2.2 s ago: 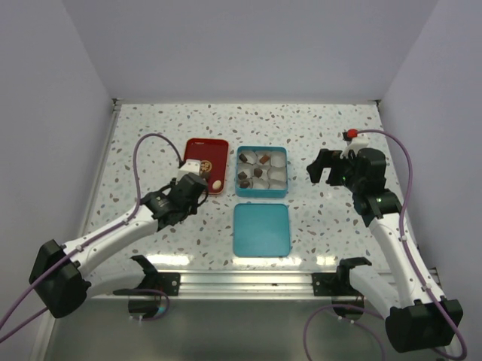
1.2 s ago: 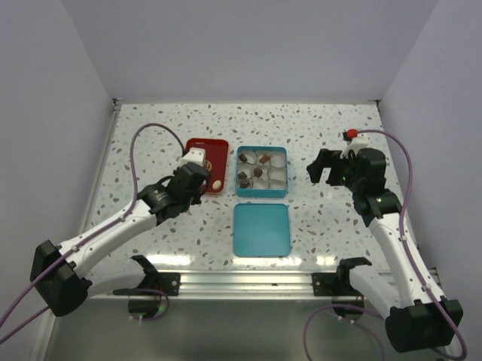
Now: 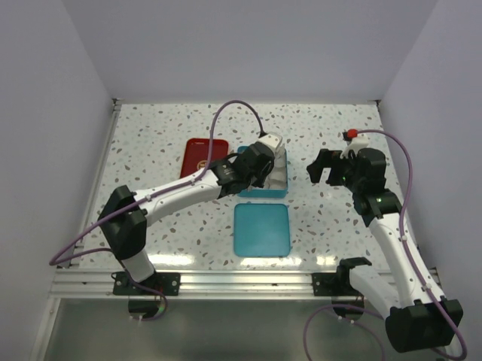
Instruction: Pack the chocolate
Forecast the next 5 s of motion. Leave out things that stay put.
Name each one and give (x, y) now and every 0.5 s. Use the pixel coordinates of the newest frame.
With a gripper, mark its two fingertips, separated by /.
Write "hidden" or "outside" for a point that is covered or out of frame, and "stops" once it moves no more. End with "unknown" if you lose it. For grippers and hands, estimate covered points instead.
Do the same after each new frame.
robot's left gripper: (258, 172)/(264, 175) (257, 174)/(264, 178) (252, 171)/(259, 175) (205, 187)/(213, 188) (192, 198)/(201, 199) (190, 198)/(199, 199) (193, 196)/(204, 197) (193, 198)/(203, 200) (194, 198)/(202, 199) (216, 180)/(224, 183) (247, 191)/(254, 195)

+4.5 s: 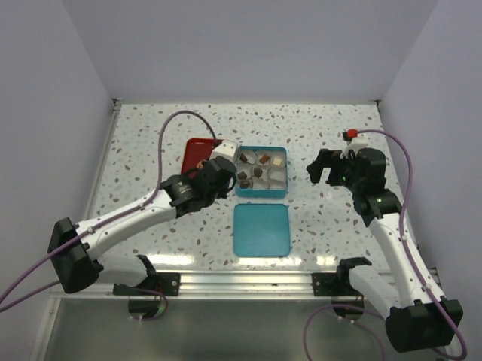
robot's left gripper: (217, 180)/(224, 183) (247, 191)/(254, 195) (254, 192)/(261, 195) (254, 191)/(262, 196) (238, 184)/(246, 188) (189, 204)/(199, 205) (183, 212)/(193, 213) (187, 210)/(199, 211) (187, 207)/(199, 207) (188, 208)/(199, 208) (190, 204)/(198, 205)

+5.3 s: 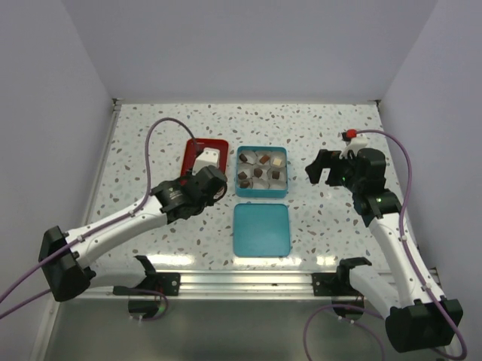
robot's left gripper: (200, 191)/(208, 192) (233, 197)/(240, 200) (238, 201)/(245, 204) (238, 203)/(246, 207) (237, 204)/(247, 209) (232, 199)/(240, 203) (194, 198)/(204, 200) (195, 206)/(206, 209) (199, 206)/(210, 209) (202, 208)/(208, 210) (203, 201)/(209, 203)

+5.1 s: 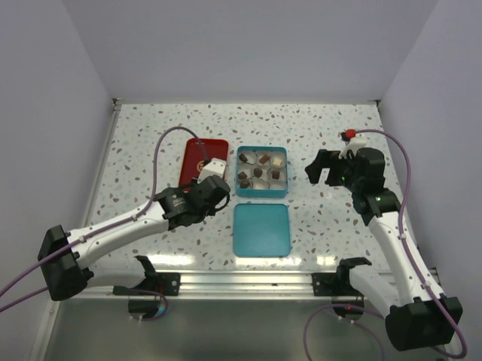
robot's left gripper: (203, 199)/(210, 201) (227, 185)/(234, 188) (255, 198)/(260, 202) (258, 202)/(264, 206) (257, 202)/(265, 207) (241, 188)/(249, 193) (173, 169)/(182, 168) (158, 175)/(166, 173) (154, 185)/(163, 183) (154, 188)/(162, 186) (151, 179)/(166, 177)

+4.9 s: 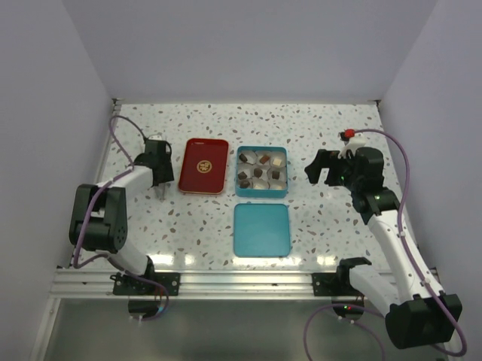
teal tin lid: (261, 229) (261, 229) (261, 229) (261, 229) (261, 229) (262, 230) (263, 230) (266, 226) (266, 222) (263, 219) (261, 215)
robot's left gripper: (151, 179)/(166, 177) (143, 173)/(168, 169) (168, 161)/(196, 161) (208, 203)/(232, 210) (220, 211)/(244, 218) (218, 212)/(242, 219) (212, 212)/(237, 218) (211, 212)/(235, 217) (221, 213)/(243, 223) (231, 212)/(248, 222) (248, 221)/(250, 223)
robot's right gripper: (306, 168)/(331, 167) (306, 168)/(331, 167) (292, 177)/(317, 175) (289, 204)/(301, 203) (287, 221)/(295, 220) (284, 220)/(289, 219) (289, 219)/(289, 219) (293, 216)/(293, 216) (295, 203)/(296, 203) (292, 205)/(292, 205) (290, 202)/(290, 202)

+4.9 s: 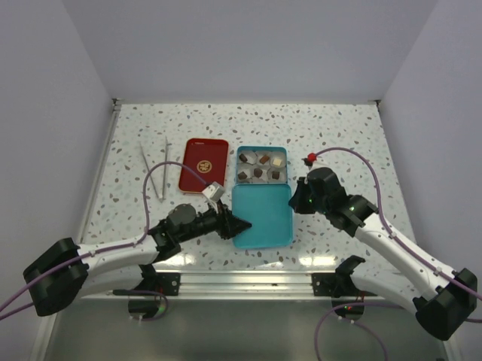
teal tin lid: (262, 216) (257, 206) (252, 183) (260, 164) (263, 175) (264, 190) (258, 188) (260, 196) (255, 179) (257, 159) (263, 156)
robot's left gripper: (247, 220)/(251, 224) (243, 215)/(244, 217) (235, 187)/(237, 189) (236, 170)/(238, 173) (237, 175)/(238, 178) (245, 187)/(246, 190) (241, 183)/(242, 186) (239, 179)/(248, 201) (215, 173)/(234, 199) (206, 169)/(228, 191) (219, 177)/(241, 189)
robot's right gripper: (290, 202)/(290, 202) (280, 193)/(302, 191) (286, 164)/(315, 162) (286, 136)/(305, 145) (280, 151)/(293, 165) (272, 164)/(280, 176) (270, 172)/(273, 177) (269, 180)/(270, 182) (271, 165)/(271, 167) (271, 144)/(271, 146) (281, 153)/(281, 155)

